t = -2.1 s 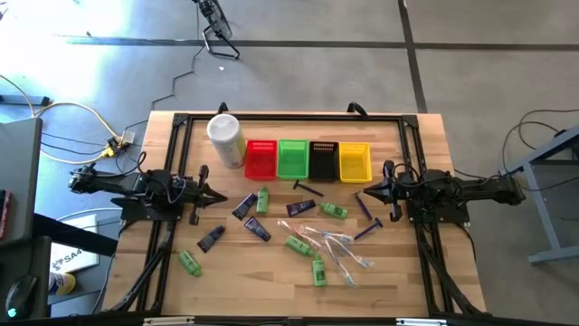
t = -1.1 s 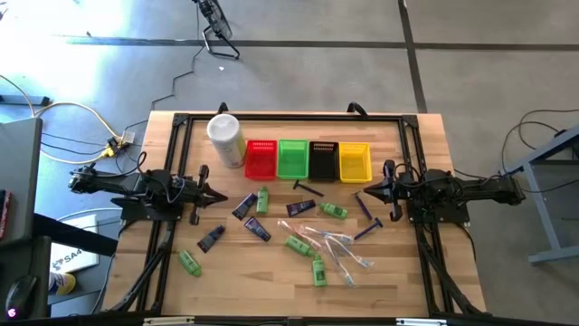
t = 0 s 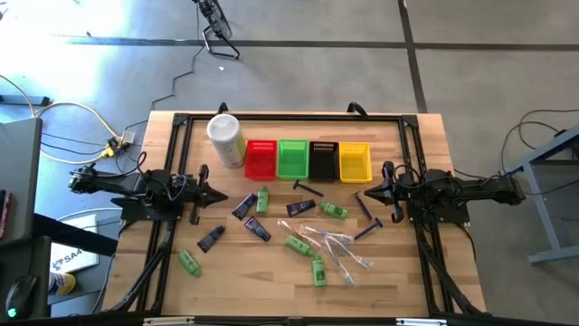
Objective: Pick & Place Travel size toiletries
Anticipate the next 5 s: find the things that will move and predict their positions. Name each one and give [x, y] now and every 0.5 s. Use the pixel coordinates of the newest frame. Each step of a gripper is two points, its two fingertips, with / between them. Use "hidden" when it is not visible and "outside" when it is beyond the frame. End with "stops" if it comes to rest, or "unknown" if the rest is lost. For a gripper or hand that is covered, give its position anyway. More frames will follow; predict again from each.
robot's right gripper: [365, 193]/[365, 193] [365, 189]/[365, 189] [361, 190]/[361, 190] [357, 190]/[357, 190] [352, 188]/[352, 188] [360, 199]/[360, 199] [367, 205]/[367, 205] [368, 206]/[368, 206] [363, 207]/[363, 207] [359, 207]/[367, 202] [359, 208]/[367, 202]

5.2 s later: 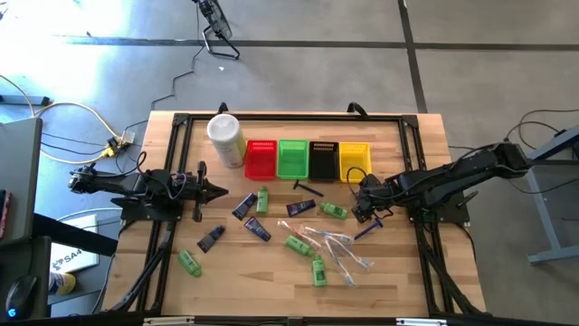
dark blue disposable razor: [363, 206] hidden hidden hidden hidden hidden hidden hidden hidden [357, 210] [351, 208]
robot's right gripper: [359, 208]/[367, 202] [360, 209]/[369, 203] [361, 213]/[370, 206] [360, 215]/[369, 209] [361, 217]/[369, 211] [359, 214]/[368, 207] [359, 214]/[368, 207] [358, 215]/[367, 208] [361, 213]/[364, 211] [361, 214]/[362, 213] [355, 212]/[356, 212]

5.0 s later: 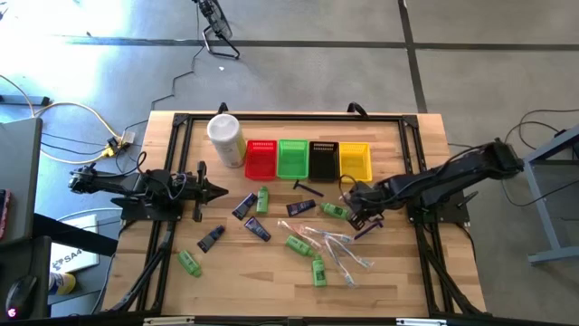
dark blue disposable razor: [351, 208] [344, 199] [339, 185] [335, 167] [332, 164] [330, 161] [328, 159] [326, 161] stops
robot's right gripper: [355, 212]/[356, 212] [347, 204]/[348, 203] [336, 188]/[336, 187] [331, 171]/[332, 170] [325, 165]/[325, 164] [324, 164]/[325, 164] [327, 162]/[328, 162] [325, 166]/[327, 165] [324, 166]/[330, 161] [319, 172]/[322, 168] [318, 187]/[319, 184]

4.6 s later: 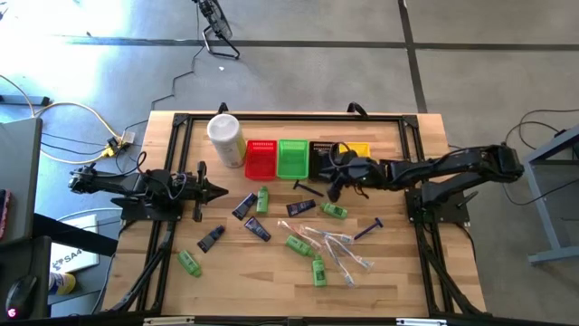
robot's right gripper: [319, 176]/[321, 173] [318, 189]/[319, 186] [320, 204]/[321, 200] [325, 211]/[326, 209] [325, 210]/[325, 208] [324, 212]/[326, 203] [328, 214]/[332, 200] [330, 212]/[334, 199] [330, 213]/[334, 200] stops

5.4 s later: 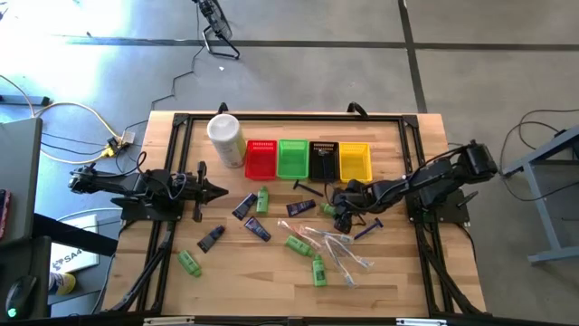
small green bottle: [334, 210] [334, 210] [334, 210] [334, 209] [334, 209] [332, 206] [334, 192] [339, 176] [347, 158] stops
robot's right gripper: [334, 216]/[339, 203] [333, 216]/[338, 204] [333, 216]/[337, 205] [334, 215]/[337, 207] [334, 215]/[337, 207] [332, 213]/[334, 205] [333, 198]/[336, 190] [336, 179]/[341, 173] [345, 162]/[352, 157] [350, 158]/[357, 154] [348, 164]/[356, 160]

